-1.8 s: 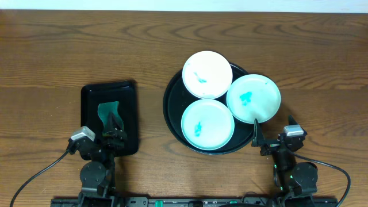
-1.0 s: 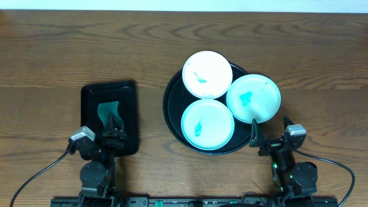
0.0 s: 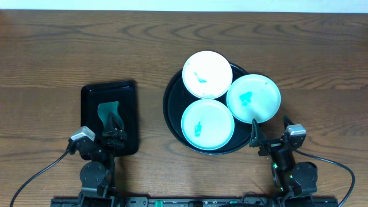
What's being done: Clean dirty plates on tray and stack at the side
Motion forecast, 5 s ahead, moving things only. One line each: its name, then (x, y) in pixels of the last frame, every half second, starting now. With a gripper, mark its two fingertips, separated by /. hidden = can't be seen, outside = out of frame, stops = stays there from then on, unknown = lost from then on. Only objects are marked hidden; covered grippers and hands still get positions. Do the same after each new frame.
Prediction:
robot's left gripper: (90, 123)/(110, 114) (90, 123)/(110, 114) (100, 121)/(120, 115) (109, 121)/(130, 115) (107, 95)/(131, 88) (103, 114)/(128, 108) (107, 129)/(131, 123) (109, 129)/(133, 123) (111, 129)/(135, 123) (112, 128)/(136, 122) (114, 129)/(128, 125)
robot's right gripper: (254, 120)/(282, 117) (254, 120)/(282, 117) (254, 120)/(282, 116) (245, 125)/(271, 116) (244, 111)/(272, 102) (235, 87)/(262, 84) (225, 95)/(250, 95) (221, 117)/(239, 118) (223, 126)/(240, 129) (226, 125)/(231, 125) (225, 125)/(225, 125)

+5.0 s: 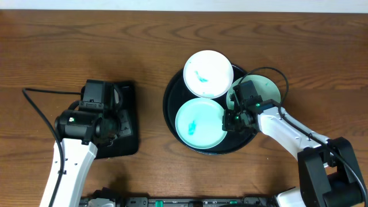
green and yellow sponge: hidden (112, 120) (112, 120) (112, 121) (107, 114) (97, 104) (92, 99) (95, 105) (111, 126) (128, 118) (170, 122)
robot's left gripper: (114, 129)/(128, 125) (96, 125)/(119, 115) (101, 121)/(113, 116) (107, 120)/(115, 117) (106, 118)/(108, 118) (90, 103)/(91, 103) (88, 103)/(89, 103) (89, 103)/(91, 103) (110, 124)/(111, 124) (120, 116)/(121, 116) (172, 121)/(173, 121)

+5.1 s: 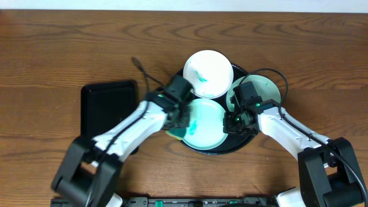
green and yellow sponge: (180, 124) (197, 121) (201, 128) (195, 129) (187, 122) (198, 126) (208, 137) (188, 127) (132, 104) (115, 118) (115, 126)
mint green plate: (202, 124) (203, 124) (201, 127) (199, 130) (199, 129) (200, 129) (201, 131) stops
mint green plate: (254, 99) (255, 100) (252, 101) (249, 103) stops
white plate: (208, 74) (210, 74) (206, 77) (204, 79) (206, 79) (208, 79) (204, 80) stops
round black tray: (213, 108) (214, 108) (212, 110) (210, 112) stops
robot's left gripper: (181, 120)/(182, 120) (200, 117)/(201, 117) (214, 127)/(215, 127) (190, 132)/(191, 132) (177, 118)/(179, 118) (205, 122)/(206, 122) (209, 142)/(210, 143) (192, 128)/(193, 128) (124, 99)/(125, 98) (110, 119)/(111, 118) (105, 124)/(121, 116)

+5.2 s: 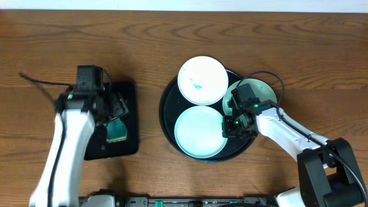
mint green plate: (201, 132) (196, 123) (217, 126) (221, 106) (213, 111) (212, 110) (207, 108) (194, 115) (210, 92) (281, 77) (310, 86)
robot's left gripper: (101, 118)/(122, 108) (98, 125)/(121, 114) (99, 124)/(123, 114) (103, 124)/(126, 114) stops
robot's right gripper: (225, 133)/(225, 133) (222, 124)/(222, 124) (243, 128)/(243, 128) (247, 105)/(247, 105) (235, 103)/(235, 103) (220, 102)/(220, 102) (217, 99)/(217, 99) (206, 108)/(206, 108) (237, 85)/(237, 85) (315, 87)/(315, 87) (332, 103)/(332, 103)

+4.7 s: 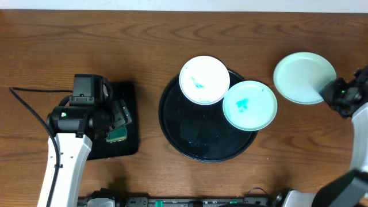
mint green plate: (305, 78) (313, 91) (323, 98) stops
mint green plate: (250, 106) (250, 106) (250, 106) (250, 106) (250, 106) (250, 106) (249, 106) (247, 108) (241, 113) (219, 126) (213, 128)
robot's right gripper: (328, 95)/(328, 95) (331, 109)/(331, 109) (338, 116)/(340, 119) (339, 77)/(356, 100) (288, 71)/(303, 78) (266, 104)/(280, 110) (267, 114)/(272, 116) (269, 117)/(269, 117) (269, 120)/(269, 120) (240, 129)/(240, 129) (235, 128)/(235, 128)

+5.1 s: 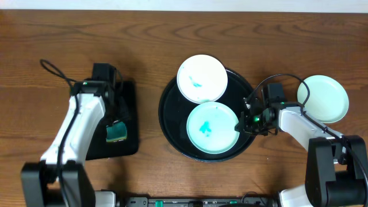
green and yellow sponge: (115, 126) (115, 126) (116, 127) (113, 116) (105, 102) (105, 102) (108, 106) (111, 111) (114, 115) (122, 123) (153, 121)
robot's left gripper: (106, 123)/(123, 117) (108, 123)/(119, 118) (112, 124)/(113, 123) (108, 110)/(109, 109) (100, 101)/(101, 100) (100, 101)/(101, 100) (101, 101)/(103, 100) (103, 104)/(105, 104) (110, 111)/(111, 110) (110, 121)/(111, 120) (140, 110)/(141, 110)

